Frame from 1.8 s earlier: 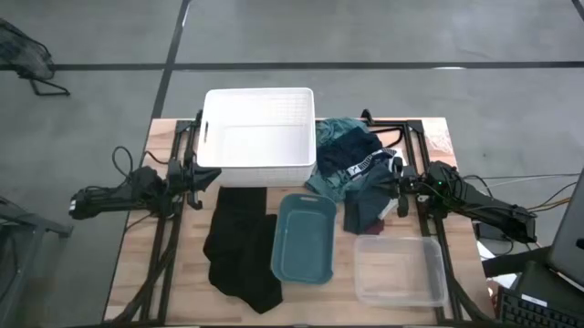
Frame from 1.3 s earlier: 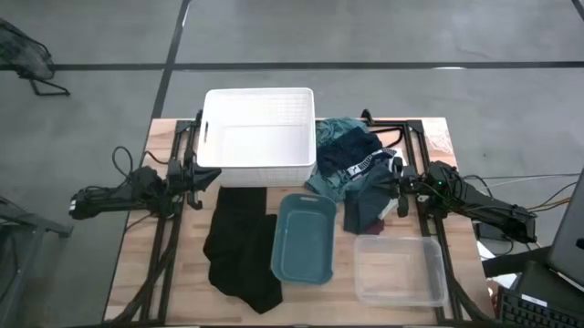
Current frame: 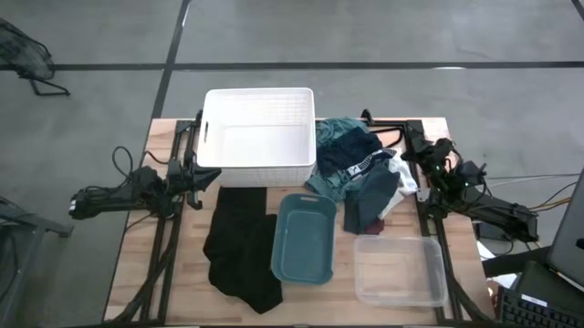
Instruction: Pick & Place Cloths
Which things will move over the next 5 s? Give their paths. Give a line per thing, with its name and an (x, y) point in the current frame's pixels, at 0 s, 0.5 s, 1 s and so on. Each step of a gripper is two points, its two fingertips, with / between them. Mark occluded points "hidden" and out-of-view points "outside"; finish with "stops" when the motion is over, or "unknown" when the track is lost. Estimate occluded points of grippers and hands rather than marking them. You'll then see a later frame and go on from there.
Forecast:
dark blue-gray underwear: (370, 199) (370, 199) (370, 199) (370, 199) (370, 199) (365, 175) (360, 152) (373, 171) (404, 224) (420, 257) (418, 265)
robot's right gripper: (404, 129)/(404, 129) (377, 171)/(378, 171) (383, 177)/(392, 172) (381, 185)/(390, 178) (376, 182)/(379, 180) (372, 171)/(372, 171) (369, 138)/(370, 138) (381, 141)/(381, 141) (422, 202)/(422, 202) (434, 241)/(434, 241) (424, 259)/(424, 259)

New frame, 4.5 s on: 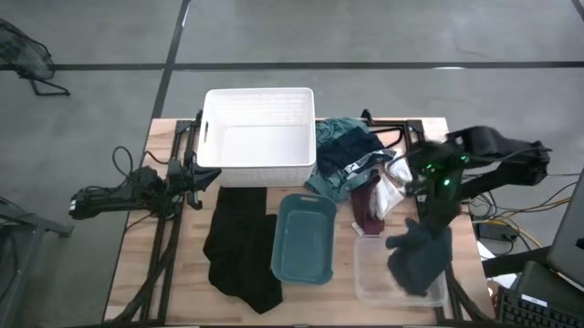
dark blue-gray underwear: (420, 257) (418, 265) (404, 268) (393, 273) stops
robot's right gripper: (434, 241)/(434, 241) (424, 259)/(424, 259) (414, 258)/(414, 255) (402, 256)/(404, 248) (383, 228)/(385, 215) (366, 176)/(373, 168) (365, 162)/(375, 155) (367, 168)/(378, 161) (363, 164)/(365, 162) (352, 158)/(352, 158) (368, 148)/(368, 148)

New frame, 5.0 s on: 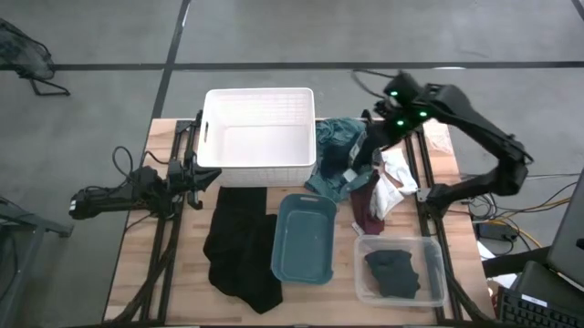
navy Puma boxer shorts: (349, 161) (372, 171) (402, 188) (416, 193) (409, 203) (376, 206) (391, 241) (390, 250) (391, 271) (392, 293) (390, 294)
clear plastic container: (400, 271) (400, 271) (400, 271) (400, 271) (400, 271) (400, 271) (400, 271) (400, 271) (402, 277) (405, 288) (405, 289)
robot's right gripper: (368, 148)/(368, 148) (395, 149)/(395, 149) (441, 152)/(441, 152) (472, 163)/(472, 163) (441, 173)/(441, 173) (411, 200)/(411, 200) (442, 263)/(442, 263) (435, 289)/(435, 289) outside (453, 323)/(453, 323) (412, 278)/(412, 278)

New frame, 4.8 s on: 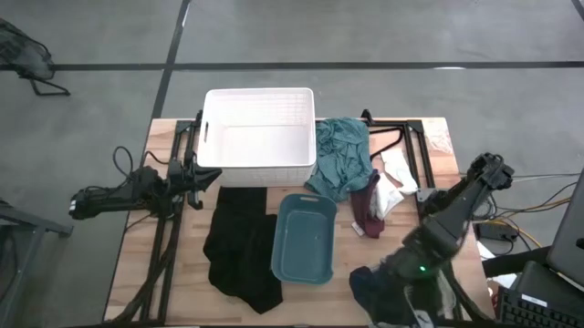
navy Puma boxer shorts: (391, 296) (390, 288) (390, 280) (392, 297) (392, 299) (393, 300) (393, 302) (393, 302) (381, 289) stops
robot's right gripper: (427, 291)/(427, 291) (407, 271)/(407, 271) (417, 268)/(417, 267) (404, 282)/(407, 278) (396, 263)/(397, 251) (394, 267)/(391, 256) (397, 272)/(393, 261) (397, 272)/(394, 264) (400, 264)/(400, 262) (403, 261)/(402, 255) (384, 264)/(382, 254)

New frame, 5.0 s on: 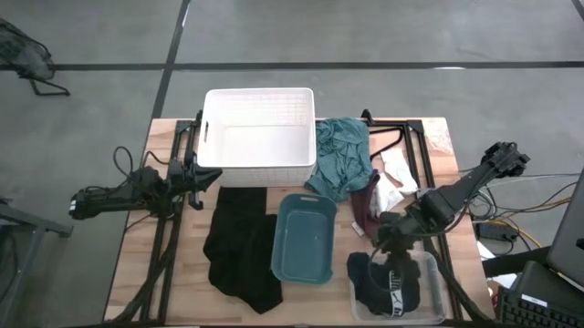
robot's right gripper: (384, 264)/(382, 254) (369, 266)/(366, 258) (372, 266)/(370, 259) (364, 261)/(360, 251) (356, 263)/(352, 255) (358, 264)/(355, 258) (357, 262)/(357, 262) (378, 269)/(378, 269) (396, 290)/(396, 290) (392, 271)/(388, 261) (389, 259)/(386, 248)

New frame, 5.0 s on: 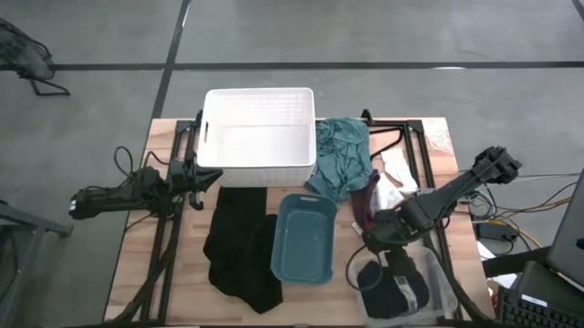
navy Puma boxer shorts: (392, 289) (387, 281) (382, 274) stops
clear plastic container: (403, 288) (398, 278) (393, 271) stops
robot's right gripper: (389, 259)/(386, 248) (387, 256)/(384, 249) (381, 244)/(381, 243) (379, 240)/(377, 230) (368, 209)/(370, 200) (366, 201)/(372, 195) (363, 202)/(369, 198) (362, 205)/(367, 202) (363, 208)/(369, 205) (361, 208)/(367, 205) (357, 200)/(357, 200)

